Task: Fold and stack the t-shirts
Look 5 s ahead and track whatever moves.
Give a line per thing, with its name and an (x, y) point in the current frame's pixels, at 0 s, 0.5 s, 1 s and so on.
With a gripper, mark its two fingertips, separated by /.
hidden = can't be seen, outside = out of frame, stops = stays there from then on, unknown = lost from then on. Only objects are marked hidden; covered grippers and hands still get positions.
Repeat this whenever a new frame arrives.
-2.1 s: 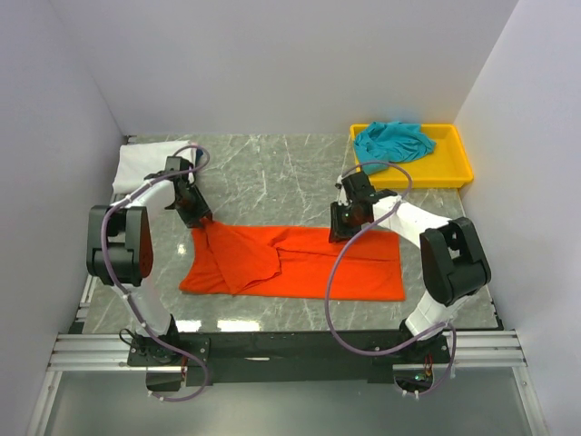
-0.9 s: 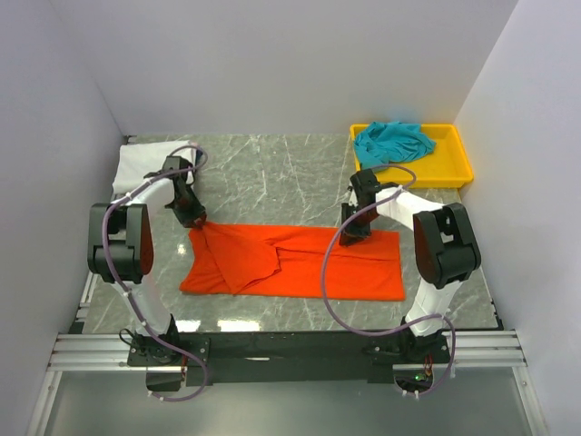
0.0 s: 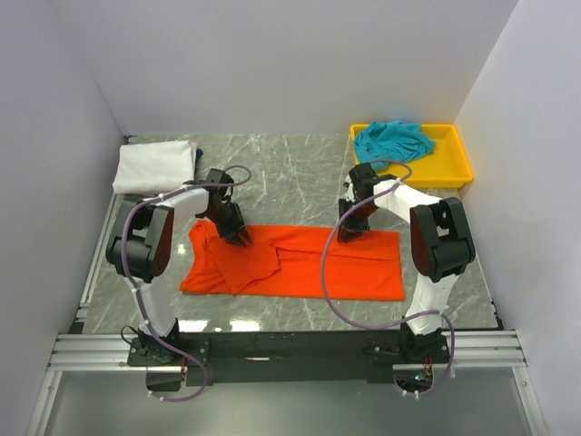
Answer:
orange t-shirt: (290, 261) (292, 252) (296, 246) (295, 243) (293, 240) (292, 236) (288, 231) (283, 226) stops
robot's left gripper: (246, 245)/(252, 242) (253, 224)/(258, 221) (262, 200)/(268, 198) (266, 190)/(274, 187) (249, 193)/(260, 187) (247, 201)/(257, 195) (255, 185)/(264, 180) (261, 175)/(272, 170) (255, 165)/(269, 160) (246, 246)/(262, 242) (238, 280)/(253, 275)
robot's right gripper: (339, 240)/(344, 241) (340, 247)/(344, 248) (327, 260)/(332, 262) (334, 246)/(340, 247) (330, 256)/(335, 256) (326, 263)/(331, 262) (306, 271)/(311, 271) (284, 270)/(290, 271) (304, 271)/(312, 271) (319, 293)/(328, 293) (317, 302)/(325, 301)

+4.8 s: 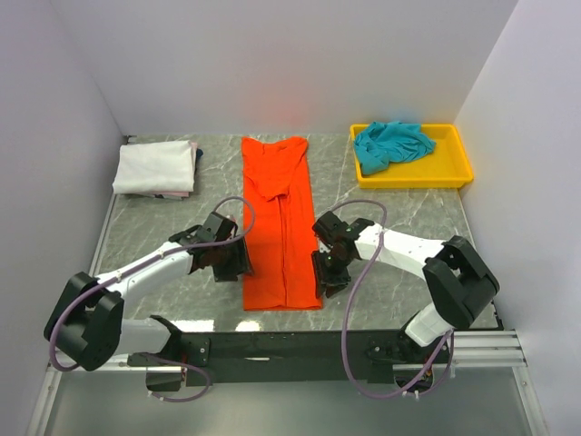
orange t-shirt: (280, 224) (280, 224) (280, 224) (280, 224) (280, 224) (280, 224) (280, 224) (278, 217) (277, 207) (278, 201) (277, 195)
robot's left gripper: (238, 278)/(254, 273) (236, 292)/(250, 287) (241, 305)/(252, 300) (249, 306)/(254, 304) (239, 307)/(248, 303) (246, 308)/(249, 307) (246, 307)/(246, 307) (250, 283)/(250, 283) (250, 255)/(250, 255) (250, 228)/(250, 228) (248, 206)/(248, 206)
robot's right gripper: (317, 296)/(326, 296) (317, 307)/(325, 307) (319, 307)/(321, 307) (318, 307)/(320, 307) (318, 307)/(320, 307) (317, 307)/(319, 307) (319, 306)/(319, 306) (314, 284)/(314, 284) (307, 256)/(307, 256) (309, 233)/(309, 233) (307, 210)/(307, 210)

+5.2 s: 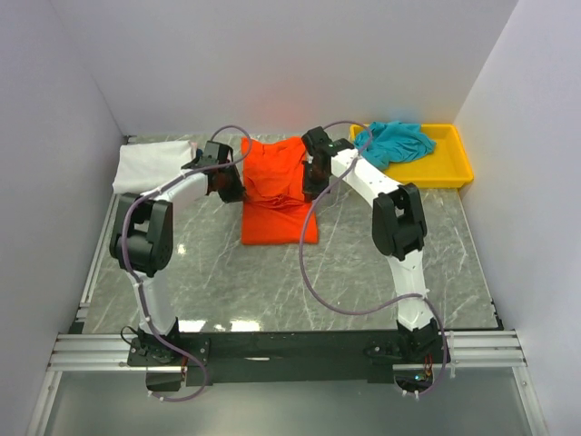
orange t-shirt: (277, 192) (277, 192) (277, 192) (277, 192) (277, 192) (277, 192) (277, 194) (278, 202) (280, 209) (281, 230) (281, 245)
robot's left gripper: (248, 199)/(248, 199) (240, 200)/(253, 193) (237, 227)/(251, 220) (237, 241)/(251, 235) (236, 244)/(249, 237) (239, 242)/(248, 237) (246, 243)/(247, 243) (244, 240)/(244, 240) (239, 249)/(239, 249) (233, 279)/(233, 279) (234, 267)/(234, 267)
robot's right gripper: (307, 201)/(307, 201) (301, 199)/(313, 201) (317, 227)/(327, 229) (313, 237)/(322, 239) (311, 243)/(319, 244) (315, 243)/(316, 243) (315, 243)/(316, 243) (319, 240)/(319, 240) (325, 253)/(325, 253) (331, 287)/(331, 287) (333, 269)/(333, 269)

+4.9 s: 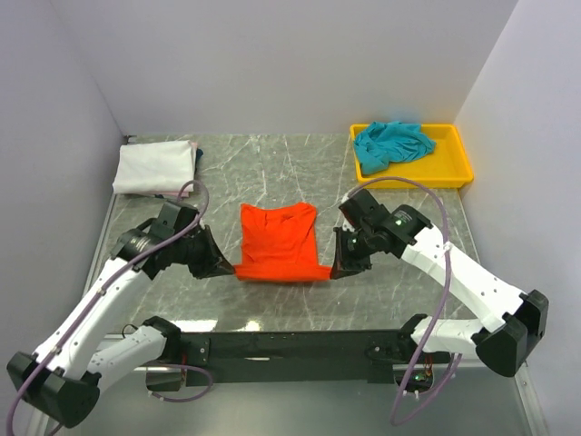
orange t-shirt: (281, 245) (282, 242) (282, 239) (283, 233) (283, 231) (283, 231) (283, 231) (283, 231) (285, 231) (283, 229) (258, 218)
robot's left gripper: (233, 270)/(233, 270) (236, 241)/(236, 241) (241, 219)/(241, 219) (241, 217)/(241, 217) (221, 212)/(238, 201) (231, 232)/(248, 221) (240, 240)/(255, 230) (243, 234)/(257, 224) (250, 231)/(265, 222) (259, 227)/(259, 227) (233, 205)/(233, 205)
robot's right gripper: (333, 276)/(333, 276) (330, 235)/(330, 235) (324, 213)/(324, 213) (321, 204)/(321, 204) (307, 184)/(327, 185) (305, 210)/(324, 210) (295, 233)/(312, 233) (293, 237)/(310, 237) (290, 241)/(308, 240) (291, 241)/(309, 240) (298, 242)/(316, 241)

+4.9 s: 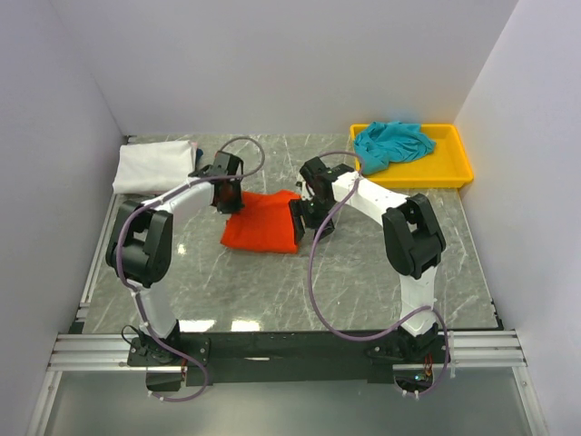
orange t-shirt: (263, 223) (242, 206) (214, 181) (203, 171) (188, 155) (174, 140) (167, 151) (162, 158) (158, 164) stops
robot's left gripper: (238, 212)/(238, 212) (223, 185)/(223, 185) (205, 154)/(205, 154) (198, 148)/(198, 148) (180, 132)/(180, 132) (165, 120)/(165, 120) (151, 127)/(151, 127) (138, 149)/(142, 148) (110, 160)/(137, 148) (150, 142)/(180, 129) (221, 202)/(253, 197)
robot's right gripper: (296, 243)/(314, 241) (305, 240)/(323, 239) (309, 240)/(327, 239) (309, 243)/(327, 242) (311, 248)/(329, 247) (311, 250)/(329, 250) (311, 250)/(329, 250) (312, 251)/(330, 250) (311, 245)/(330, 245) (318, 234)/(338, 233) (340, 208)/(361, 210)

